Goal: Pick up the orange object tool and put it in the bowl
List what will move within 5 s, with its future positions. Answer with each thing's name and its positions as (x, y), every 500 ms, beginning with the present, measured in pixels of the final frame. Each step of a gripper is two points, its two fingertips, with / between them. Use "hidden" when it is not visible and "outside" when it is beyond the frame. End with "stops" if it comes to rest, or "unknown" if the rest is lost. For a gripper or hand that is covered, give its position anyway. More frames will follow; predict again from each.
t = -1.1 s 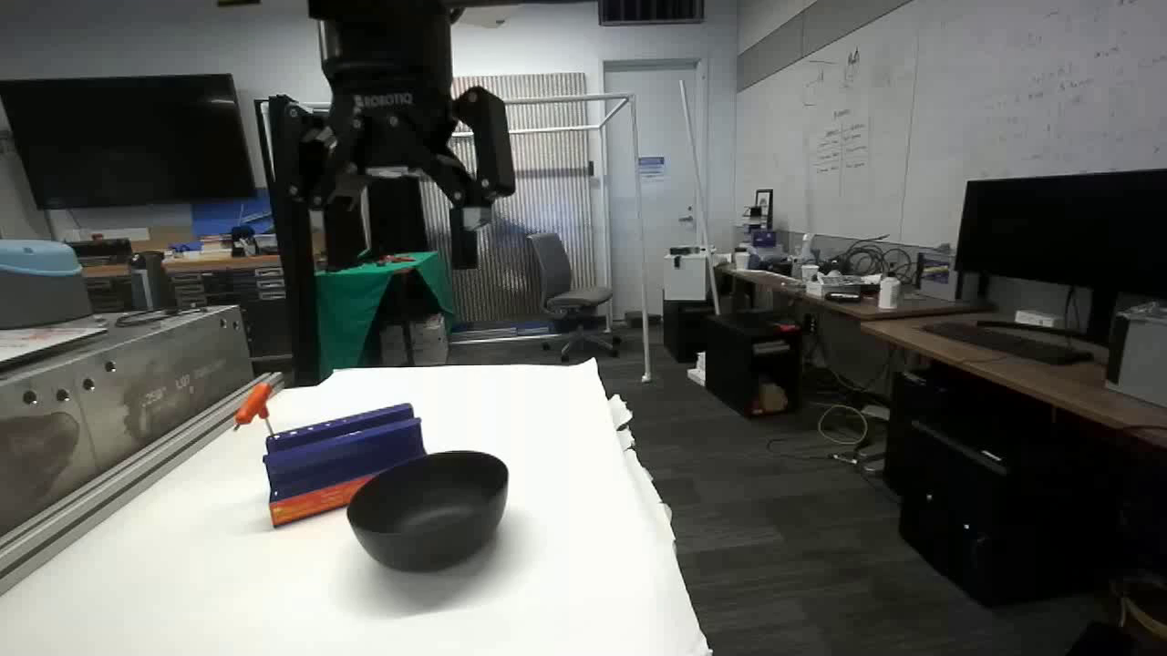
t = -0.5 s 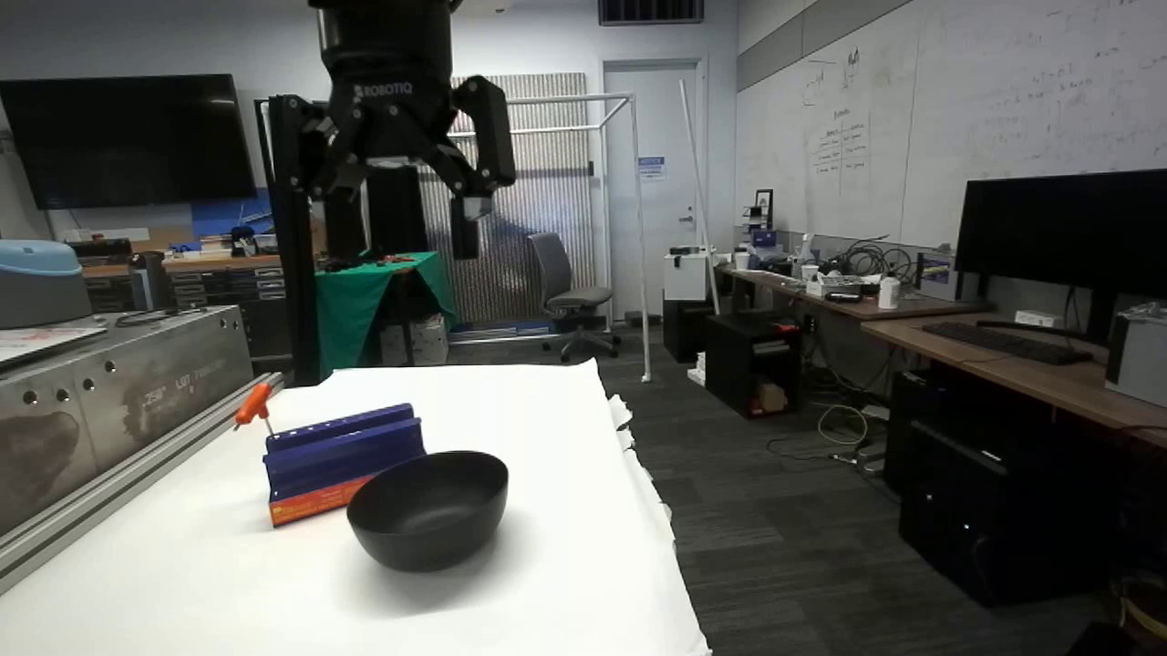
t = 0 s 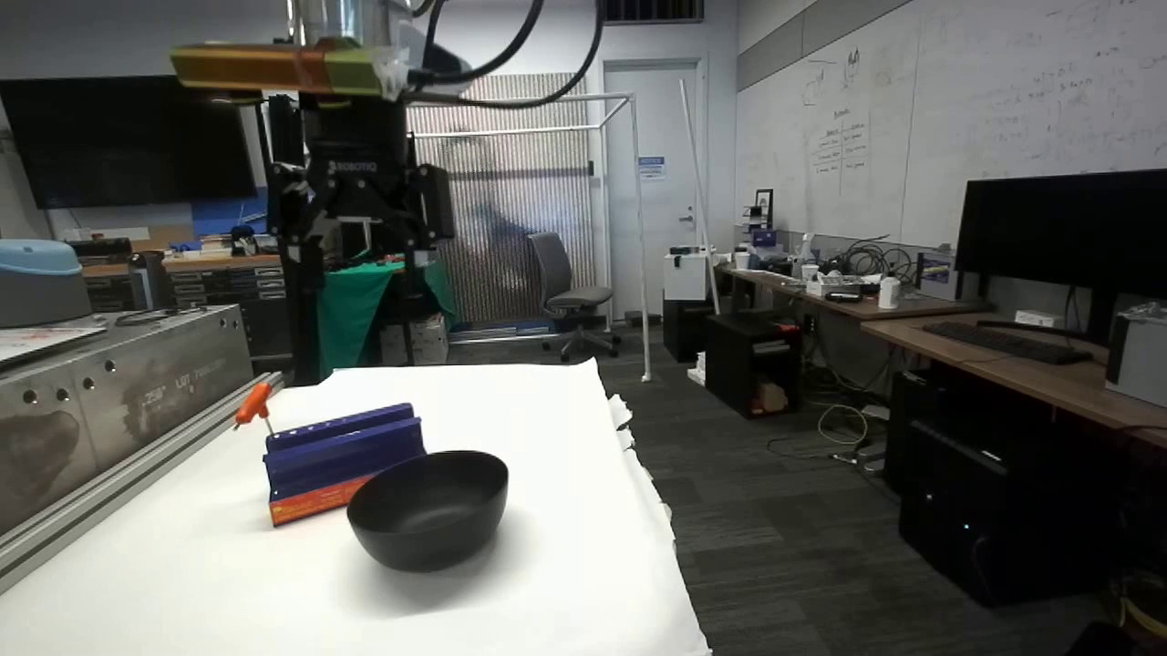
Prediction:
orange T-handle hex key: (261, 421) (261, 421) (261, 421) (261, 421) (261, 421) (261, 421) (266, 418) (259, 359) (338, 325) (429, 383) (441, 438)
gripper: (415, 298)/(321, 294) (352, 343)/(273, 344) (298, 386)/(219, 387) (258, 399)/(176, 402) (279, 393)/(206, 399) (297, 398)/(239, 407) (279, 414)/(262, 417) (271, 356)/(255, 358) (332, 289)/(317, 295) (448, 375)/(435, 383) (450, 438)/(437, 447)

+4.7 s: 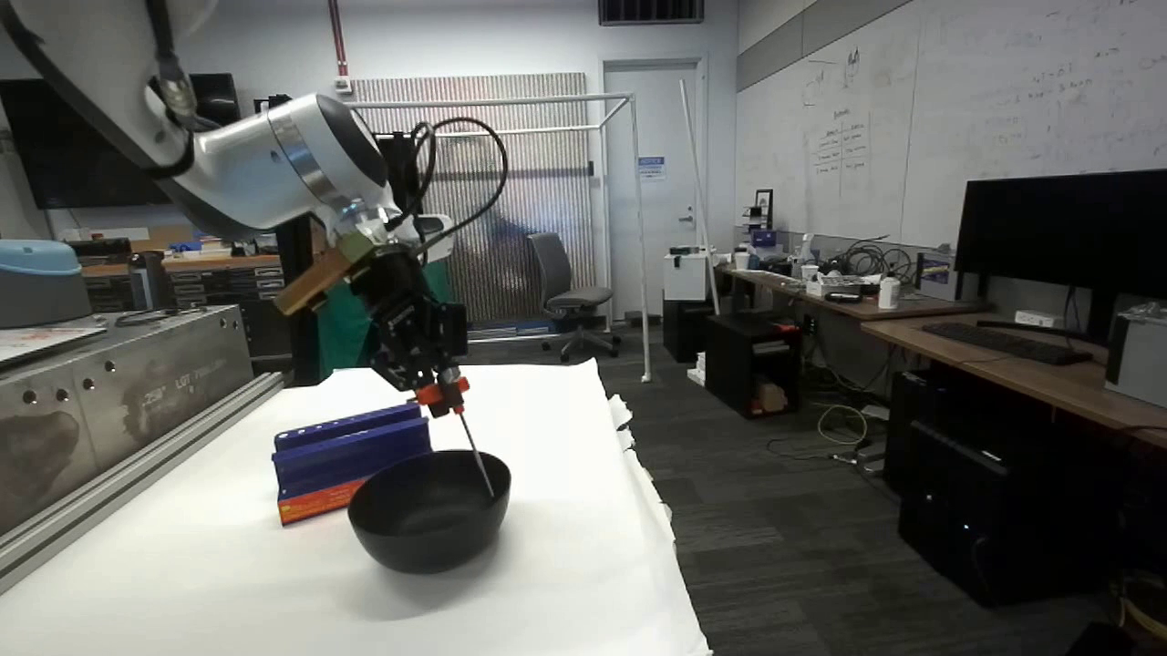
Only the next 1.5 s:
orange T-handle hex key: (452, 415) (435, 450) (420, 465) (407, 477)
gripper: (457, 406)/(444, 414) (446, 438)/(424, 452) (444, 417)/(391, 444) (428, 403)/(367, 417)

